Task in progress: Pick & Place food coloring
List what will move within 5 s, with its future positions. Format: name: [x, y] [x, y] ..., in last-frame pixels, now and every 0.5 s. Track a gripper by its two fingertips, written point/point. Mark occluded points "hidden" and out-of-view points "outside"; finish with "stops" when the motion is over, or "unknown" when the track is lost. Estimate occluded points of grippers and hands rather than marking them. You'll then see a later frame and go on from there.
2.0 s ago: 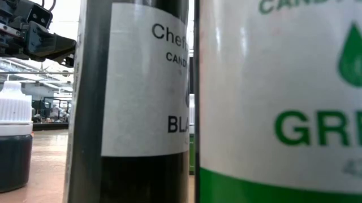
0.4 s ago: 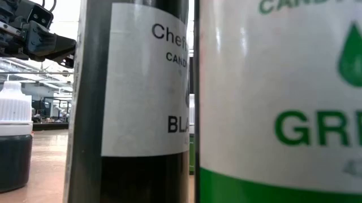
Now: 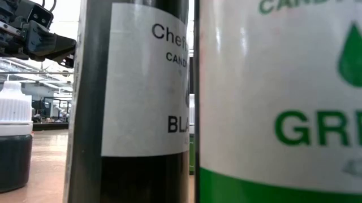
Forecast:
robot's left gripper: [79, 46]/[74, 44] [80, 36]/[76, 34] [88, 42]/[85, 40] [89, 39]/[87, 37] [89, 33]/[87, 31] [89, 32]/[87, 30] [93, 37]/[91, 35] stops
robot's right gripper: [288, 55]/[288, 55] [294, 22]/[294, 22] outside outside outside outside outside outside outside outside outside

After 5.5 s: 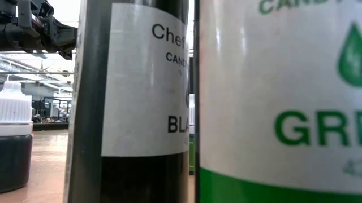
robot's right gripper: outside outside outside outside outside outside outside [160, 18]/[162, 23] [176, 48]/[178, 52] [171, 66]/[174, 69] [168, 86]/[171, 87]

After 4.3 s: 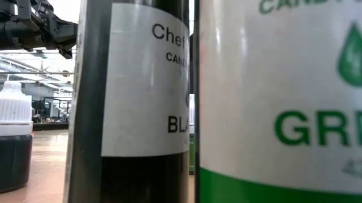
robot's right gripper: [174, 60]/[176, 63] [167, 80]/[171, 82] [169, 92]/[173, 93] [172, 97]/[176, 98] [165, 88]/[171, 90] [169, 72]/[175, 75] [175, 87]/[180, 89] [178, 90]/[181, 91] [171, 80]/[174, 81] [171, 86]/[174, 88] [166, 92]/[170, 93]

